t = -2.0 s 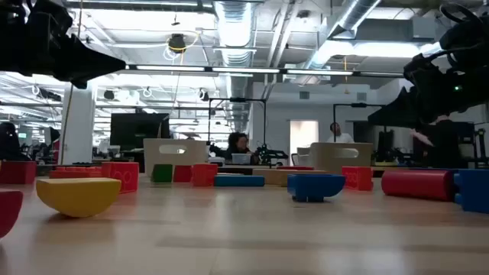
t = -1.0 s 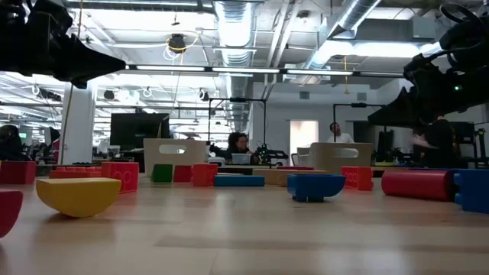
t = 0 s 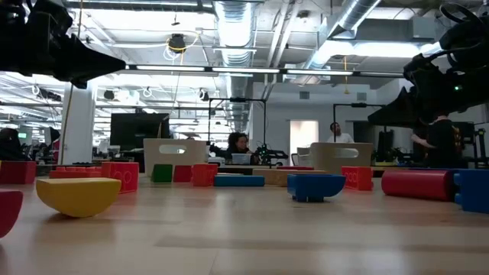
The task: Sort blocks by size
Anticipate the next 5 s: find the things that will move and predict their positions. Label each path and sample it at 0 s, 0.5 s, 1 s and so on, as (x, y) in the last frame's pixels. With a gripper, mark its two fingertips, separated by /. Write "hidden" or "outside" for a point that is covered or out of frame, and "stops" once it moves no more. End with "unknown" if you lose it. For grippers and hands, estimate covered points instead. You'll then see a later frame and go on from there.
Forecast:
robot's left gripper: (125, 74)/(125, 74) (125, 74)/(125, 74) (125, 74)/(125, 74) (125, 75)/(125, 74) (125, 74)/(125, 74) (126, 68)/(126, 68) (126, 67)/(126, 66) (116, 57)/(116, 57) (103, 67)/(104, 64) (98, 114)/(103, 105) (126, 147)/(131, 144)
robot's right gripper: (369, 122)/(370, 125) (369, 122)/(370, 125) (369, 122)/(370, 125) (369, 122)/(370, 125) (369, 122)/(370, 125) (368, 120)/(369, 123) (362, 93)/(363, 101) (355, 58)/(356, 67) (326, 63)/(330, 71) (318, 58)/(318, 72) (317, 61)/(317, 74)

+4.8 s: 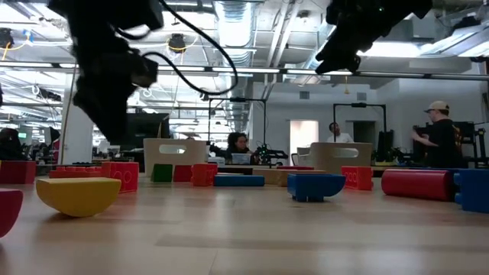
red studded toy brick: (104, 173) (104, 173) (109, 170) (125, 170) (181, 103) (174, 140) (176, 136) (181, 129) (192, 109) (196, 105) (198, 102)
robot's left gripper: (118, 142)/(125, 139) (128, 152)/(131, 150) (118, 178)/(118, 179) (126, 168)/(127, 167) (187, 103)/(190, 101) (175, 147)/(179, 146) (179, 133)/(189, 131) (180, 131)/(188, 128) (198, 107)/(196, 108) (201, 103)/(204, 104) (202, 102)/(206, 102)
robot's right gripper: (317, 60)/(317, 73) (316, 60)/(316, 73) (314, 60)/(314, 73) (314, 61)/(315, 74) (313, 63)/(315, 75) (308, 59)/(312, 73) (308, 60)/(312, 73) (308, 60)/(312, 73) (297, 42)/(300, 58) (244, 69)/(251, 84) (213, 82)/(222, 94)

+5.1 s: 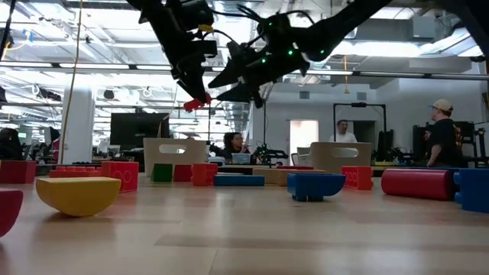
green wooden block: (162, 173) (162, 173) (162, 173) (162, 173) (162, 173) (162, 173) (165, 173) (168, 168) (198, 129) (233, 85) (259, 55)
robot's left gripper: (200, 102)/(204, 103) (192, 98)/(195, 98) (187, 93)/(191, 91) (179, 102)/(180, 93) (164, 134)/(167, 132) (156, 160)/(160, 163) (162, 177)/(164, 180) (166, 162)/(167, 162) (188, 124)/(188, 124) (236, 66)/(236, 66) (262, 41)/(262, 41)
robot's right gripper: (209, 83)/(216, 96) (198, 92)/(207, 104) (204, 106)/(213, 117) (252, 87)/(259, 95) (303, 93)/(309, 101) (316, 79)/(323, 88) (318, 79)/(324, 88) (317, 79)/(324, 88) (314, 73)/(319, 83) (295, 39)/(291, 46) (271, 48)/(272, 50)

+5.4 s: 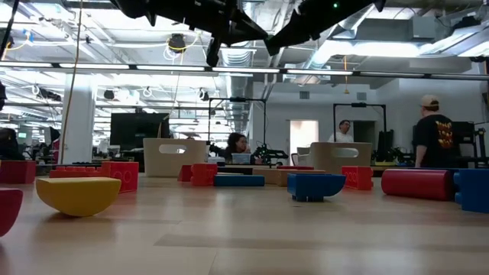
green wooden block: (272, 45) (298, 73) (323, 100) hidden hidden hidden hidden hidden hidden hidden hidden
dark red triangular block: (187, 173) (187, 173) (187, 173) (187, 173) (187, 173) (187, 173) (202, 148) (216, 122) (231, 97) (255, 61) (260, 43)
robot's left gripper: (267, 36)/(267, 36) (270, 37)/(270, 37) (254, 61)/(261, 48) (224, 83)/(235, 71) (210, 99)/(220, 86) (183, 142)/(190, 138) (181, 167)/(186, 170) (192, 159)/(192, 159) (227, 86)/(227, 86) (250, 54)/(250, 54) (255, 35)/(255, 35)
robot's right gripper: (268, 45)/(269, 47) (273, 55)/(274, 56) (317, 103)/(320, 102) (335, 129)/(343, 130) (319, 92)/(324, 98) (304, 75)/(308, 83) (305, 76)/(309, 84) (305, 76)/(309, 83) (308, 52)/(310, 60) (277, 31)/(275, 35) (273, 28)/(274, 27)

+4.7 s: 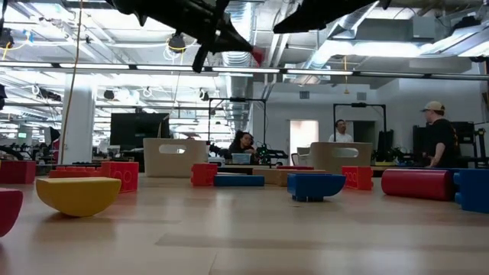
dark red triangular block: (258, 56) (261, 34) (263, 22) hidden hidden hidden hidden hidden hidden hidden hidden
robot's left gripper: (252, 48)/(252, 48) (255, 29)/(255, 29) (256, 19)/(256, 19) (259, 12)/(259, 12) (255, 21)/(255, 21) (242, 49)/(246, 42) (194, 42)/(201, 34) (183, 33)/(189, 25) stops
robot's right gripper: (275, 29)/(274, 31) (271, 22)/(272, 19) (269, 18)/(271, 15) (261, 20)/(266, 16) (286, 33)/(290, 33) (302, 52)/(307, 56) (277, 119)/(281, 120) (274, 149)/(277, 148) (284, 165)/(284, 163) (286, 162)/(286, 160) (284, 167)/(284, 165)

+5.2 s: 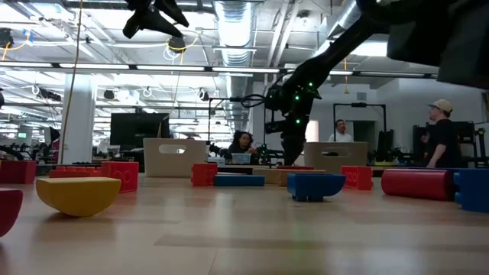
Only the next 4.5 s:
beige bin with handle slots: (335, 160) (337, 160) (337, 160) (337, 160) (341, 160) (344, 160) stops
robot's right gripper: (284, 168)/(284, 166) (291, 167)/(291, 167) (286, 155)/(287, 153) (294, 171)/(293, 168) (299, 173)/(299, 172) (288, 153)/(288, 153) (293, 140)/(292, 145) (296, 159)/(294, 161) (305, 170)/(303, 171) (311, 178)/(309, 179)

